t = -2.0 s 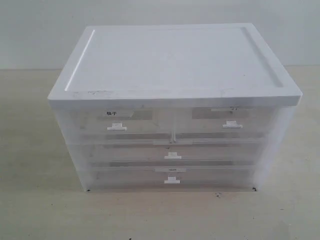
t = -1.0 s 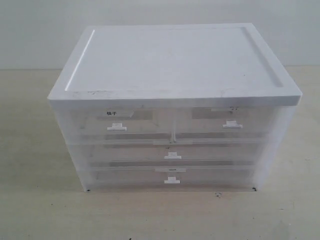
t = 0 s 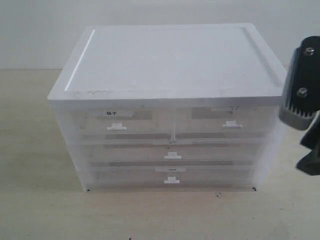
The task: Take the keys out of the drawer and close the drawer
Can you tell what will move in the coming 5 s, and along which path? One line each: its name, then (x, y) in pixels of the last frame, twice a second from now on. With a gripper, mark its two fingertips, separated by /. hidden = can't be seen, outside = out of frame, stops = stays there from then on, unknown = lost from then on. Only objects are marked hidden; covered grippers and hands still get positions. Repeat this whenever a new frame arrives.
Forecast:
robot's right gripper: (304, 174)/(306, 151) (244, 159)/(242, 135) (230, 151)/(228, 130) (235, 142)/(233, 120) (234, 142)/(234, 120) (236, 135)/(237, 114) (234, 135)/(236, 114) (236, 142)/(237, 121) (236, 128)/(236, 127) (250, 140)/(250, 140) (241, 147)/(242, 123)

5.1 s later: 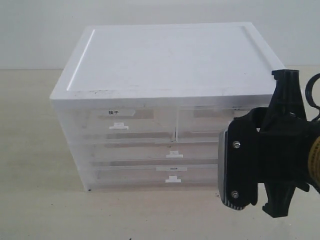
small clear plastic drawer: (228, 118) (229, 121) (231, 124) (233, 128) (234, 130) (234, 130) (234, 130) (234, 131) (236, 136) (244, 148) (246, 154)
bunch of keys with blue fob: hidden hidden (223, 105) (225, 109) (226, 112) (226, 112) (226, 112) (226, 112) hidden (235, 136) (235, 147)
robot's right gripper: (238, 143)/(239, 119) (232, 136)/(233, 116) (236, 138)/(236, 138) (238, 161)/(238, 160) (253, 197)/(254, 193) (275, 145)/(285, 106) (257, 145)/(256, 106) (244, 157)/(242, 122) (242, 145)/(241, 141) (251, 170)/(251, 168) (249, 189)/(248, 185)

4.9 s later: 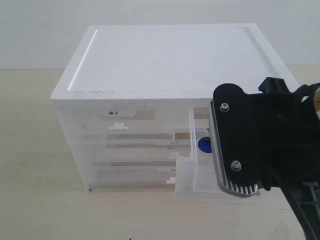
small clear plastic drawer: (246, 154) (247, 156) (247, 157) (247, 157) (247, 157) (247, 157) (247, 157) (247, 157) (252, 158) stops
bunch of keys with blue fob: (235, 146) (236, 151) (236, 151) (238, 139) (240, 123) (232, 107) (183, 92) (166, 120) (173, 135) (157, 195) (153, 210)
robot's right gripper: (248, 187)/(248, 185) (254, 204)/(246, 158) (237, 147)/(259, 120) (219, 159)/(234, 141) (234, 139)/(238, 133) (231, 89)/(237, 83) (173, 70)/(179, 63) (152, 123)/(157, 116) (168, 136)/(172, 130) (152, 138)/(169, 116) (173, 120)/(173, 120)

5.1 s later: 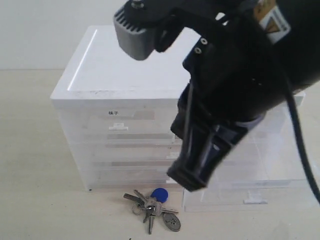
white translucent drawer cabinet: (178, 106) (178, 106) (179, 103) (180, 102) (181, 101) (185, 98) stops
small clear plastic drawer: (254, 158) (249, 154) (247, 142) (249, 138) (252, 134) (259, 127) stops
robot's right gripper: (179, 136)/(180, 135) outside (242, 185)/(242, 185) (249, 170)/(249, 170) (283, 178)/(282, 149) (288, 112)/(303, 87) outside outside (319, 124)/(319, 124) (307, 85)/(307, 85) (301, 85)/(302, 85)

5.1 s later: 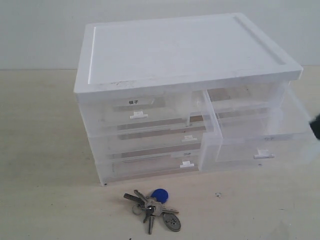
white translucent drawer cabinet: (185, 98) (185, 98) (185, 98) (185, 98) (185, 98) (185, 98) (185, 97) (184, 96) (165, 97) (147, 98) (139, 98)
small clear plastic drawer: (259, 127) (259, 127) (254, 120) (247, 110) (238, 100) (238, 100) (237, 98) (236, 97) (217, 100) (199, 104) (191, 105)
robot's right gripper: outside outside (298, 123)/(299, 123) (246, 108)/(246, 108) (228, 96)/(228, 95) (222, 104)/(222, 104) (213, 114)/(213, 114) (216, 86)/(216, 86) (301, 25)/(301, 25) (265, 63)/(265, 63) (251, 69)/(251, 69)

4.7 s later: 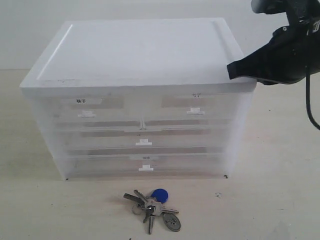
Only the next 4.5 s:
robot's right gripper: (244, 80)/(244, 80) (295, 16)/(295, 16) outside outside outside outside outside outside stops

